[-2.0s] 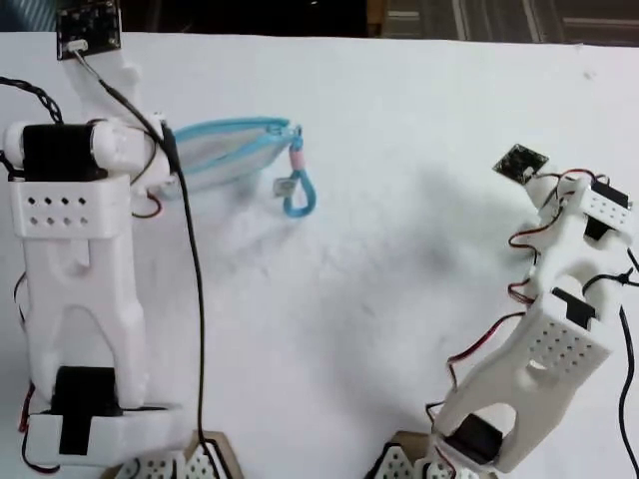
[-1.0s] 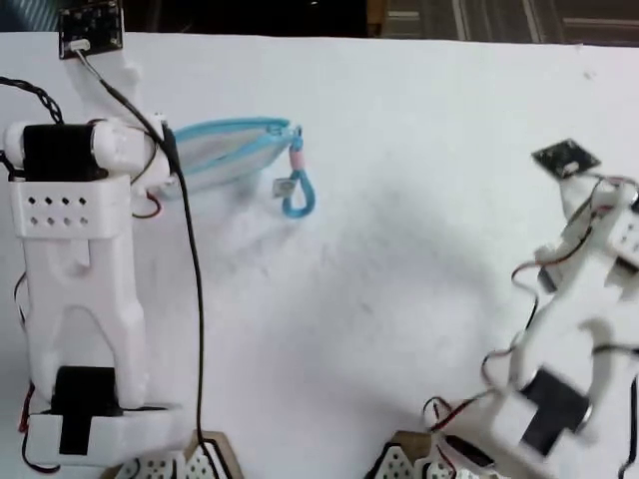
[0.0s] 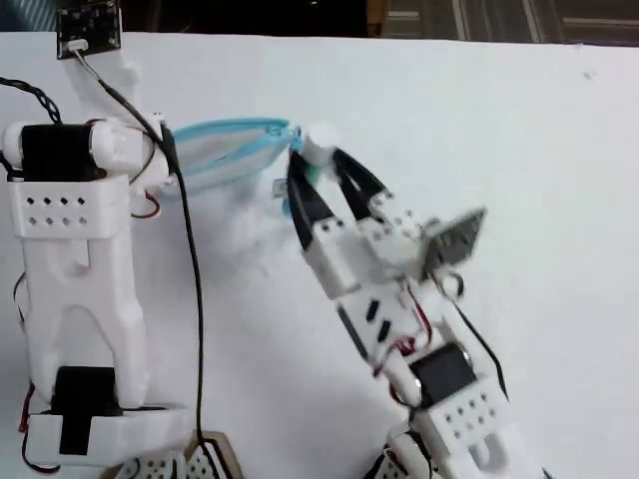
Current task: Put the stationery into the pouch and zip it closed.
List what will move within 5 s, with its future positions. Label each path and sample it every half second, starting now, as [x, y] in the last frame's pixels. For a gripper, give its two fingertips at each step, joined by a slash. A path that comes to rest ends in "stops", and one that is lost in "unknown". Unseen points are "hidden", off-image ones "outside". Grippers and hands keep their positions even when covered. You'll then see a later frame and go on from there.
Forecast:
blue-trimmed mesh zipper pouch: [222, 156] [222, 156] [222, 156] [222, 157] [221, 158] [220, 159] [220, 159] [220, 158] [220, 158] [223, 157] [242, 157]
green glue stick with white cap: [316, 155] [230, 106] [215, 100] hidden hidden [212, 162] [212, 162] [212, 162] [212, 162] [212, 162] hidden
right gripper: [293, 150]/[334, 149] [209, 104]/[246, 98] [198, 105]/[239, 94] [206, 116]/[262, 90] [243, 157]/[294, 132] [287, 206]/[328, 184] [292, 197]/[318, 184] [304, 161]/[322, 153] [323, 122]/[334, 116] [372, 36]/[383, 33] [395, 10]/[408, 6]

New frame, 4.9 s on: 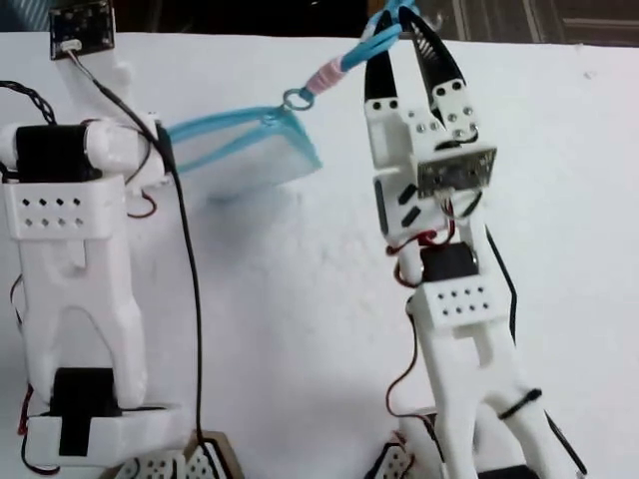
blue-trimmed mesh zipper pouch: [238, 155] [262, 166] [274, 154] [286, 142] [298, 130] [296, 171] [297, 186] [302, 186] [308, 189] stops
left gripper: [160, 158]/[165, 161] [165, 130]/[172, 132] [152, 140]/[175, 143] [140, 151]/[179, 154] [128, 162]/[183, 165] [223, 214]/[265, 225] [251, 208]/[284, 221] [219, 176]/[257, 185] [177, 153]/[228, 156] [175, 222]/[246, 256] [245, 204]/[293, 225]
right gripper: [389, 10]/[402, 7] [416, 9]/[432, 4] [396, 6]/[412, 3] [375, 3]/[392, 1] [354, 0]/[371, 0] [334, 0]/[350, 0] [330, 0]/[346, 0] [337, 0]/[353, 0] [346, 0]/[362, 0] stops

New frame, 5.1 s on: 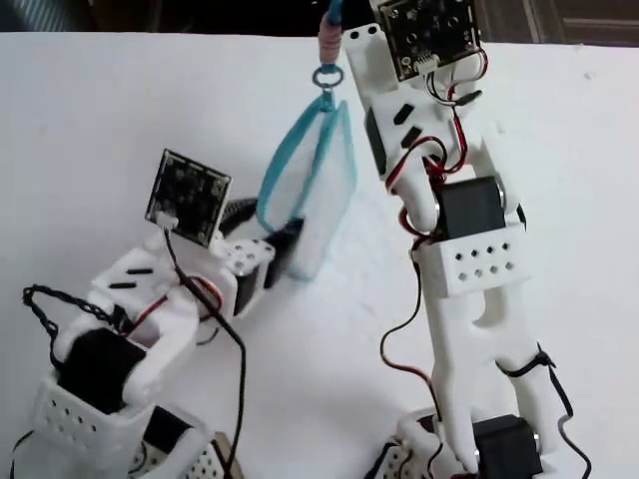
blue-trimmed mesh zipper pouch: [310, 189] [268, 233] [260, 243] [251, 278] [250, 283] [252, 283] [256, 277] [258, 277] [318, 347] [338, 349] [315, 345]
green glue stick with white cap: hidden hidden hidden [244, 297] [238, 302] [240, 304] [246, 301] [262, 281] hidden hidden hidden
left gripper: [260, 201]/[303, 219] [242, 174]/[254, 179] [212, 219]/[224, 228] [198, 241]/[209, 252] [203, 239]/[214, 250] [208, 239]/[219, 249] [224, 224]/[235, 234] [217, 172]/[255, 195] [218, 199]/[268, 218] [156, 224]/[219, 240] [136, 265]/[206, 288]
right gripper: [345, 0]/[361, 0] [369, 0]/[385, 0] [394, 0]/[413, 0] [397, 0]/[457, 0] [404, 0]/[488, 0] [431, 0]/[519, 0] [471, 0]/[504, 0] [483, 0]/[519, 0] [437, 17]/[464, 0] [325, 8]/[346, 0] [233, 13]/[253, 4]

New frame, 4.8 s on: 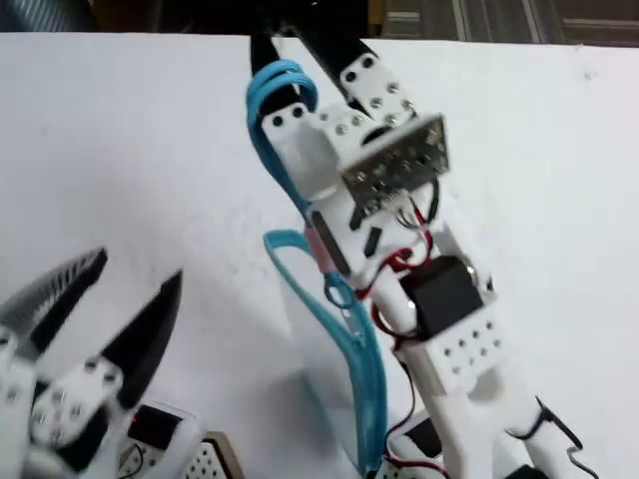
blue-trimmed mesh zipper pouch: [332, 349] [288, 339] [260, 303] [260, 271] [271, 276] [276, 284] [269, 285] [262, 286] [254, 287] [254, 275] [266, 243]
green glue stick with white cap: hidden hidden hidden [262, 259] hidden [302, 263] [294, 257] hidden hidden hidden hidden
left gripper: [105, 249]/[182, 269] [182, 287]/[242, 316] [215, 296]/[269, 328] [195, 272]/[255, 296] [176, 220]/[239, 234] [229, 194]/[278, 203] [244, 178]/[273, 176] [241, 180]/[267, 181] [238, 182]/[260, 187] [234, 185]/[254, 193] [230, 192]/[247, 200]
right gripper: [256, 12]/[275, 0] [200, 14]/[221, 11] [179, 16]/[202, 17] [196, 11]/[219, 12] [226, 0]/[248, 0] [246, 0]/[271, 0] [259, 0]/[284, 0] [307, 0]/[330, 0] [356, 0]/[377, 0] [402, 0]/[422, 0] [447, 0]/[467, 0]

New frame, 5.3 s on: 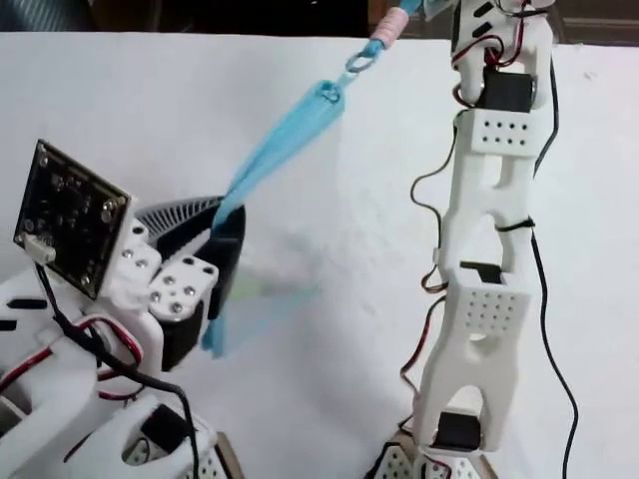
blue-trimmed mesh zipper pouch: [274, 225] [219, 215] [200, 208] [188, 185] [163, 146] [178, 155] [194, 164] [210, 164] [222, 165] [210, 190] [202, 208]
left gripper: [228, 197]/[243, 204] [174, 162]/[188, 166] [162, 143]/[177, 146] [161, 122]/[175, 126] [148, 93]/[160, 97] [190, 100]/[200, 104] [233, 107]/[240, 111] [251, 108]/[258, 112] [251, 118]/[258, 123] [245, 185]/[250, 190] [229, 225]/[233, 231]
right gripper: [474, 0]/[494, 0] [399, 0]/[434, 0] [322, 7]/[354, 0] [301, 15]/[326, 0] [365, 14]/[388, 0] [419, 12]/[441, 0] [473, 9]/[493, 0] [495, 8]/[515, 0] stops

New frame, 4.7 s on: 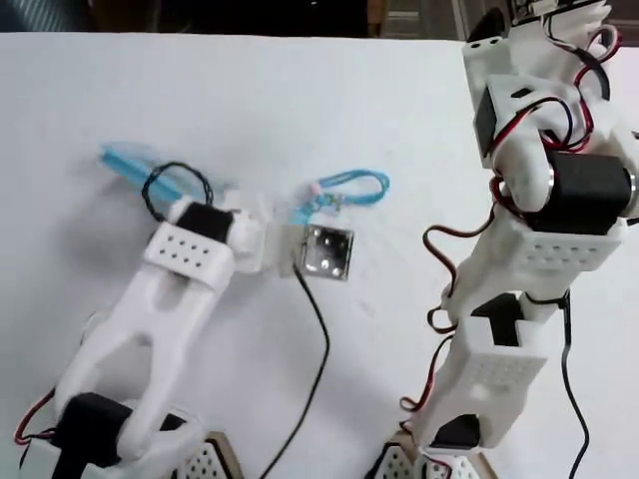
blue-trimmed mesh zipper pouch: [205, 205] [200, 211] [198, 215] [206, 224] stops
left gripper: [235, 210]/[240, 215] [225, 236]/[228, 241] [223, 250]/[227, 269] [221, 218]/[255, 265] [152, 206]/[184, 228] [124, 195]/[147, 206] [111, 184]/[125, 189] [95, 173]/[103, 175] [108, 167]/[116, 169] [117, 165]/[125, 167] [120, 163]/[128, 164]
right gripper: [496, 8]/[516, 0] [496, 8]/[516, 0] [496, 8]/[516, 0] [496, 8]/[516, 0] [510, 2]/[527, 0] [535, 12]/[550, 11] [562, 28]/[576, 25] [569, 47]/[583, 44] [533, 97]/[544, 95] [505, 151]/[516, 150] [497, 156]/[508, 155]

